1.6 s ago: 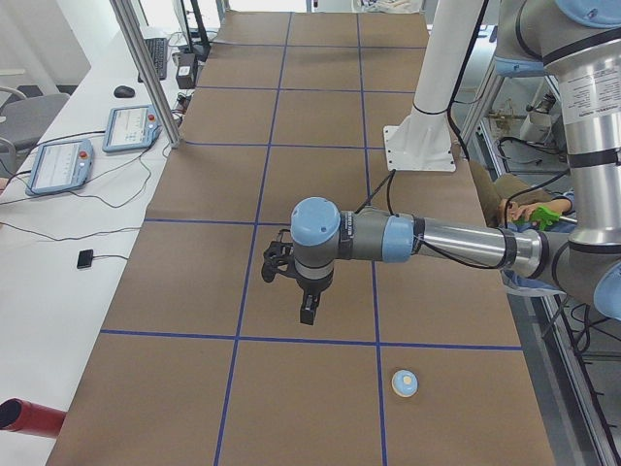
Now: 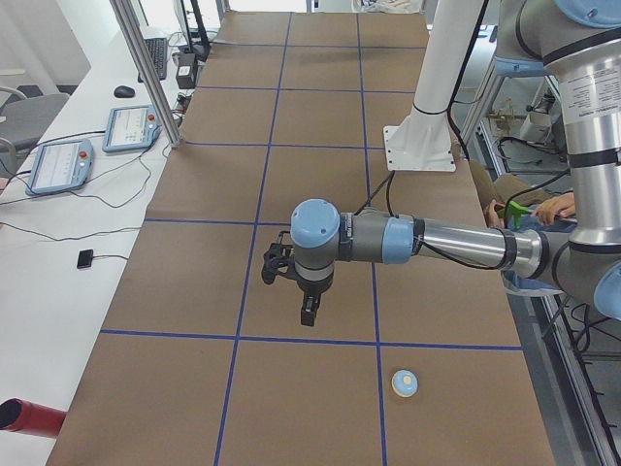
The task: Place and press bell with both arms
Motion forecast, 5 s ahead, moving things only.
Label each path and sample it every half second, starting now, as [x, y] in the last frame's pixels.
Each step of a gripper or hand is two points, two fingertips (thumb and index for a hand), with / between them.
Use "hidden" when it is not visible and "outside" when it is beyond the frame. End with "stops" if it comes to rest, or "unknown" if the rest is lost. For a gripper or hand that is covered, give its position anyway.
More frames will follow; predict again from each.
green-handled reacher tool: [543, 214] [542, 213] [540, 212] [539, 212] [539, 212] [540, 213] [540, 213] [540, 213] [540, 213] [540, 209] [540, 201]
robot's left gripper: [310, 320]/[318, 287] [313, 322]/[320, 288] [337, 350]/[338, 315] [362, 384]/[357, 348] [378, 398]/[373, 363] [384, 394]/[382, 359] [391, 396]/[389, 361] [398, 398]/[396, 364] [401, 400]/[399, 366] [404, 398]/[401, 364] [408, 399]/[405, 366]

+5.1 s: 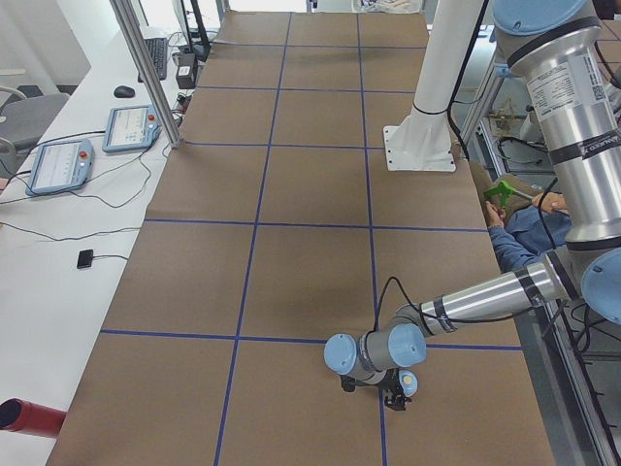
small blue and white bell: [405, 383] [405, 383] [405, 383] [402, 368] [398, 353] [379, 309] [343, 233] [314, 166] [306, 144] stops
robot's left gripper: [408, 400]/[406, 366] [412, 401]/[410, 369] [412, 401]/[410, 369] [412, 403]/[410, 374] [406, 386]/[405, 362] [394, 329]/[394, 306] [347, 246]/[349, 229] [313, 168]/[315, 155] [307, 152]/[308, 141] [315, 151]/[315, 141] [315, 149]/[315, 139]

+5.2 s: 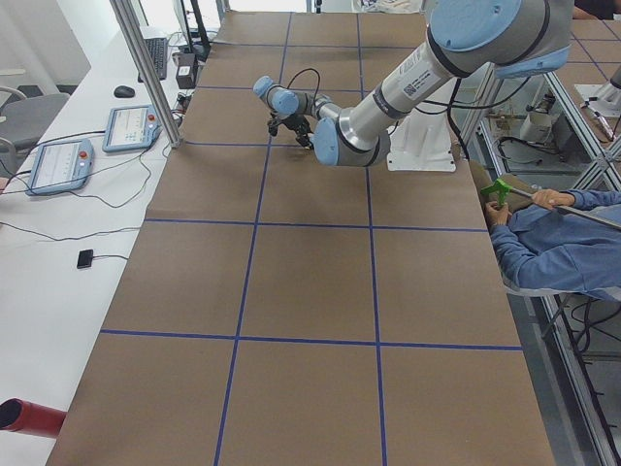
green-handled reacher tool: [543, 200] [543, 200] [543, 200] [546, 202] [549, 205] [552, 208] stops
hand on the right: [538, 194]/[531, 199] [538, 194]/[531, 199] [538, 194]/[531, 199] [540, 196]/[534, 201] [544, 199]/[537, 204] [547, 202]/[541, 208] [552, 203]/[546, 209] stops
robot's left gripper: [314, 149]/[315, 139] [315, 149]/[315, 139] [311, 147]/[311, 133] [297, 147]/[298, 129] [294, 177]/[295, 155] [284, 219]/[289, 193] [281, 249]/[289, 223] stops
robot's right gripper: [319, 14]/[317, 9] [319, 14]/[317, 9] [319, 15]/[317, 9] [310, 18]/[308, 13] [299, 42]/[299, 36] [309, 88]/[309, 79] [312, 121]/[312, 120] [309, 131]/[309, 131] stops

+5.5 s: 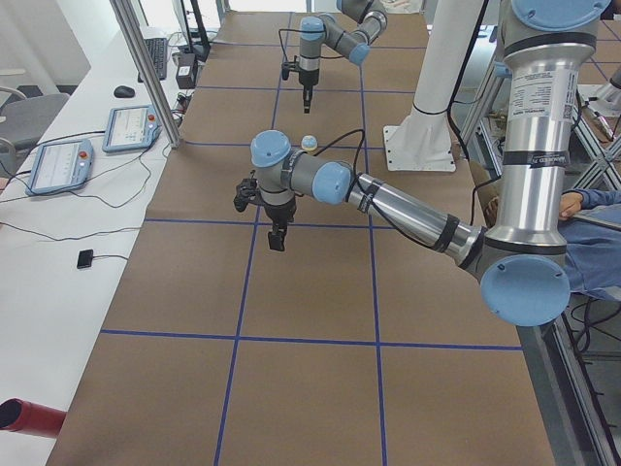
hand on the left: outside outside outside [499, 209]/[491, 207] [503, 208]/[493, 204] [507, 208]/[496, 201] stops
robot's left gripper: [281, 250]/[290, 224] [285, 252]/[293, 225] [288, 262]/[298, 235] [297, 296]/[309, 265] [305, 336]/[315, 301] [304, 343]/[309, 306] [289, 338]/[294, 302] [268, 336]/[275, 300] [274, 336]/[282, 300] [282, 334]/[290, 299] [302, 332]/[309, 296]
robot's right gripper: [306, 112]/[306, 112] [303, 74]/[303, 72] [306, 40]/[305, 33] [316, 13]/[314, 6] [321, 8]/[318, 1] [325, 7]/outside [324, 7]/outside [323, 7]/outside [323, 5]/outside [322, 2]/outside outside

